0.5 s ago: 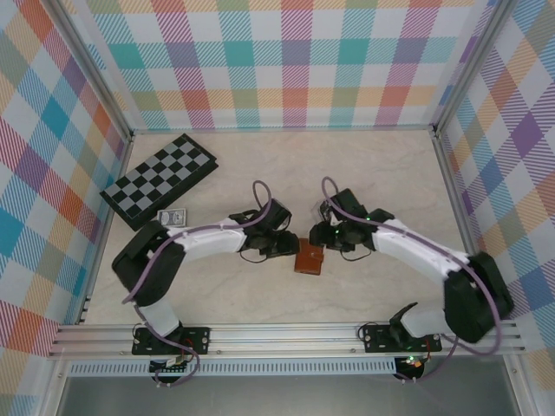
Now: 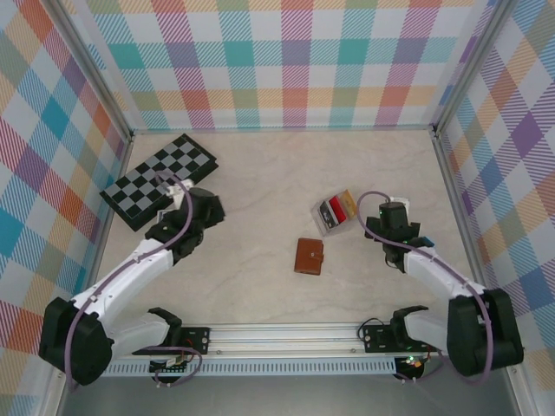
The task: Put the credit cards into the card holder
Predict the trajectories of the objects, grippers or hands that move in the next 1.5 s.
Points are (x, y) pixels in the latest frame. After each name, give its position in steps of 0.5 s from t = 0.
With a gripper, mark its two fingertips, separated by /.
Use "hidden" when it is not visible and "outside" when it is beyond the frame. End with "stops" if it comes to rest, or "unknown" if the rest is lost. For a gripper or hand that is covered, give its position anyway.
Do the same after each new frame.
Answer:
robot's left gripper: (182, 214)/(213, 203) (162, 223)/(193, 216) (170, 210)/(200, 205) (172, 207)/(201, 202)
robot's right gripper: (376, 222)/(405, 226) (369, 201)/(397, 201) stops

